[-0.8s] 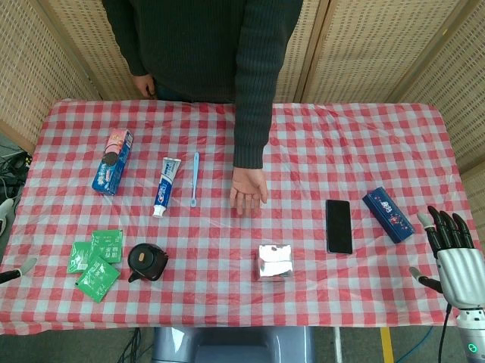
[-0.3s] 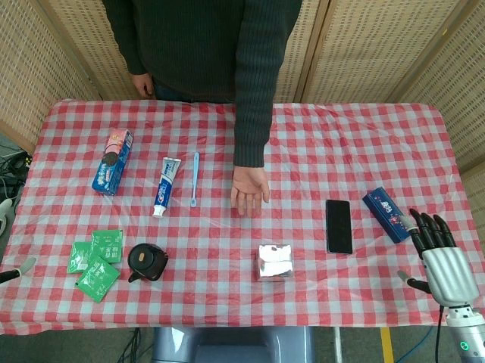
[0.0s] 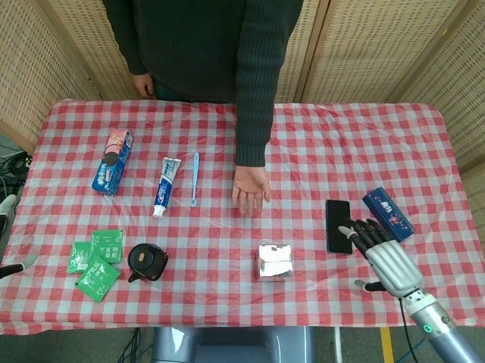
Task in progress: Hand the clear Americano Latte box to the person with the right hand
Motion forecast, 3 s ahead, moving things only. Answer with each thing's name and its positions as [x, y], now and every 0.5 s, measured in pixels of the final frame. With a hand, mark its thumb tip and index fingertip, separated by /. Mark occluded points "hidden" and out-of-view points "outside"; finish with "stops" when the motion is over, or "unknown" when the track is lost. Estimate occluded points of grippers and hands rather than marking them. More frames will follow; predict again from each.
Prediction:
clear plastic coffee box: [274, 262] [274, 262] [267, 260] [252, 233] [243, 208] [241, 195] [247, 194]
left robot hand: [36, 255]/[15, 196] [36, 247]/[14, 190] [36, 244]/[15, 188] [35, 244]/[13, 188] [33, 243]/[8, 187] [31, 243]/[6, 186] [34, 244]/[11, 187]
right robot hand: [355, 282]/[339, 228] [307, 286]/[283, 238] [275, 280]/[254, 241] [258, 253]/[241, 218] [244, 228]/[229, 185] [243, 213]/[230, 155] [276, 204]/[264, 141]

